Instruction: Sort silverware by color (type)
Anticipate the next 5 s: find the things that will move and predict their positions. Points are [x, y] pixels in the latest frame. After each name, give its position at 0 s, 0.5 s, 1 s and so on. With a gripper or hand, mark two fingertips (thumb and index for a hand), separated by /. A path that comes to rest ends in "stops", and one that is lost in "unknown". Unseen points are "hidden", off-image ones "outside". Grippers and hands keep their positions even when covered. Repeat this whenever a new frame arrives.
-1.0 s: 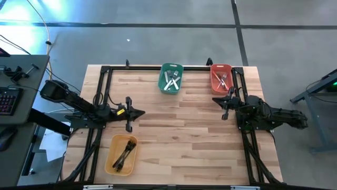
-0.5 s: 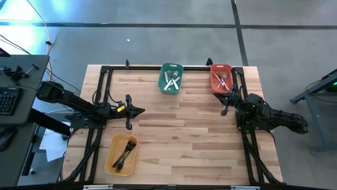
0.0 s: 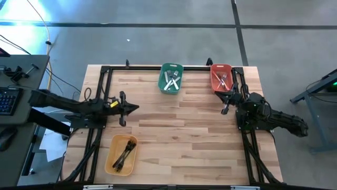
human hand: outside outside outside outside outside outside outside outside [11, 149]/[0, 138] [10, 145]/[8, 132] [10, 144]/[8, 132]
robot's left gripper: [140, 107]/[140, 107] [132, 101]/[132, 101] [132, 101]/[132, 101] [133, 102]/[133, 102] stops

